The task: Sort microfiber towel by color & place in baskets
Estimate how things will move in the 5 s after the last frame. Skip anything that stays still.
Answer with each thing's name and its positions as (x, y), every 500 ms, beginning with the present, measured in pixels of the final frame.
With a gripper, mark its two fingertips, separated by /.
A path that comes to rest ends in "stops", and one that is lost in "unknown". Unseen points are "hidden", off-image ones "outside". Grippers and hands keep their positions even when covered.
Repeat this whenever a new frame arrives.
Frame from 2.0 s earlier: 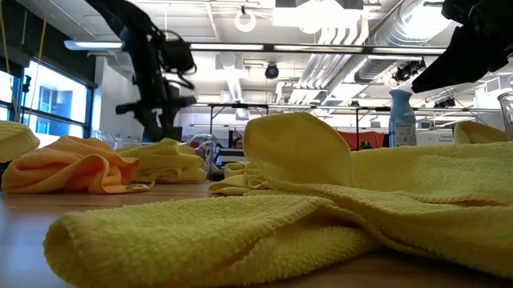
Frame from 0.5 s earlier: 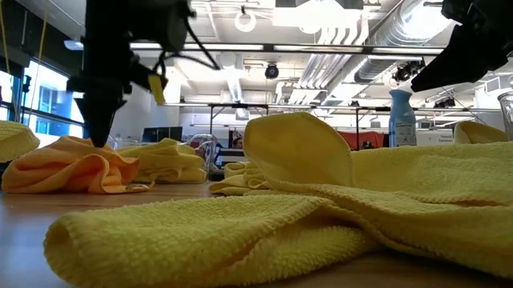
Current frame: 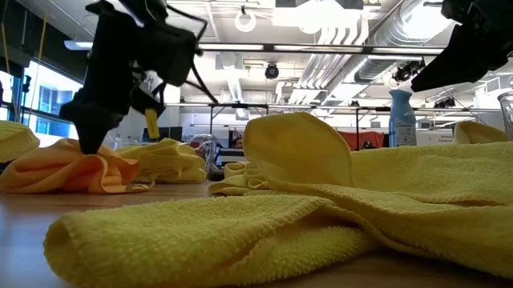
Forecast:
orange microfiber towel: (71, 169) (123, 138) (208, 108) (278, 83) (288, 78) (319, 67) (393, 45) (469, 14) hidden hidden hidden
robot's left gripper: (89, 155)/(89, 156) (151, 71)/(151, 71) (236, 23)/(236, 23) outside outside (255, 1)/outside (205, 52)/(205, 50) (152, 86)/(152, 81) (132, 106)/(132, 100) (135, 111)/(134, 105) (134, 109)/(134, 103)
robot's right gripper: (412, 84)/(412, 88) (396, 67)/(398, 72) outside/(335, 3) (282, 2)/(292, 11) (286, 18)/(287, 18) (317, 22)/(317, 22) outside outside outside outside outside

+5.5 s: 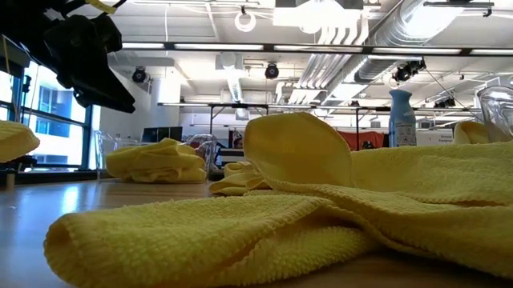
clear plastic basket: (500, 128) (500, 128) (500, 128) (500, 128) (506, 130) stops
robot's left gripper: (134, 110)/(133, 104) (134, 110)/(133, 104) (134, 110)/(133, 104) (134, 110)/(133, 104) (133, 111)/(132, 105) (132, 112)/(131, 106) (132, 112)/(131, 106) (132, 112)/(131, 106) (132, 112)/(132, 106) (136, 107)/(136, 100) (159, 89)/(159, 80)
robot's right gripper: outside outside outside outside outside outside outside outside outside outside (497, 67)/(500, 76)

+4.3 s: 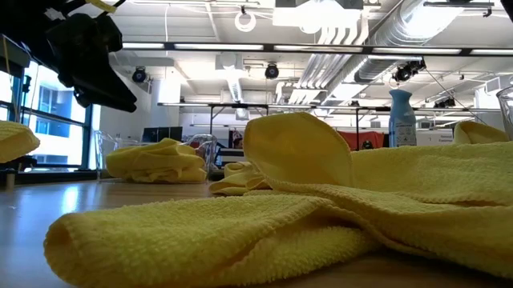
yellow microfiber towel: (258, 181) (258, 181) (258, 181) (258, 181) (258, 181) (257, 179) (245, 162) (208, 118) (173, 84) (175, 99) (183, 135)
robot's left gripper: (135, 109)/(135, 102) (147, 95)/(147, 87) (185, 91)/(186, 84) (239, 112)/(243, 110) (268, 153)/(270, 154) (255, 162)/(255, 162) (238, 126)/(238, 126) (198, 55)/(198, 55) (179, 8)/(179, 8) (176, 38)/(176, 38) (193, 103)/(193, 103)
robot's right gripper: outside (511, 58)/outside (476, 82)/(479, 88) (467, 88)/(469, 95) (464, 87)/(466, 93) (429, 54)/(429, 56) (410, 89)/(410, 89) (375, 95)/(375, 95) stops

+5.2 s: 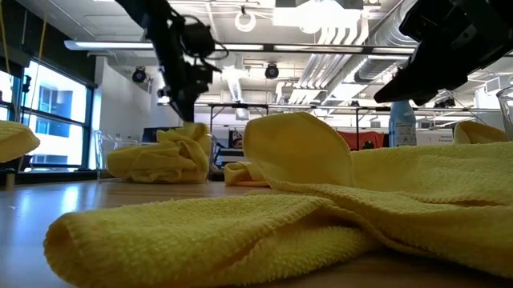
robot's left gripper: (190, 127)/(190, 127) (194, 153)/(194, 153) (196, 160)/(197, 161) (195, 137)/(199, 137) (193, 115)/(196, 115) (228, 99)/(231, 97) (226, 84)/(228, 81) (121, 80)/(123, 73) outside outside outside

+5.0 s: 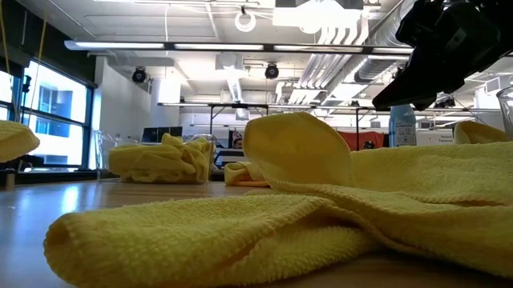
yellow microfiber towel: (10, 142) (12, 146) (36, 38) (158, 73) (152, 81) (167, 85) (150, 88) (138, 88) (136, 93) (135, 98) (156, 116)
robot's left gripper: outside outside outside outside outside (165, 16)/(165, 16) (139, 19)/(139, 19) (129, 16)/(129, 16) (122, 13)/(122, 13) (145, 29)/(145, 29) (147, 60)/(147, 60)

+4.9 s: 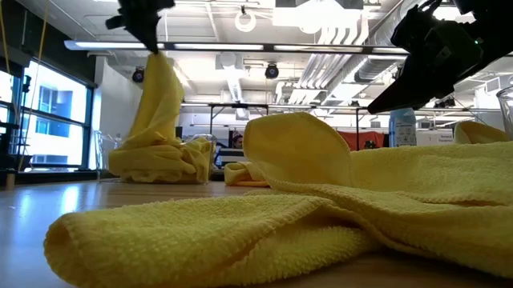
yellow microfiber towel: (156, 114) (155, 126) (153, 132) (153, 132) (151, 129) (144, 124) (135, 124) (133, 131) (131, 138) (133, 140) (137, 142)
robot's left gripper: (154, 55)/(154, 55) (140, 96)/(140, 96) (131, 125)/(131, 125) (134, 133)/(136, 134) (139, 97)/(144, 98) (107, 73)/(112, 79) (100, 63)/(105, 70) (125, 96)/(129, 99) (123, 141)/(123, 142) (128, 160)/(128, 160) (134, 168)/(134, 168)

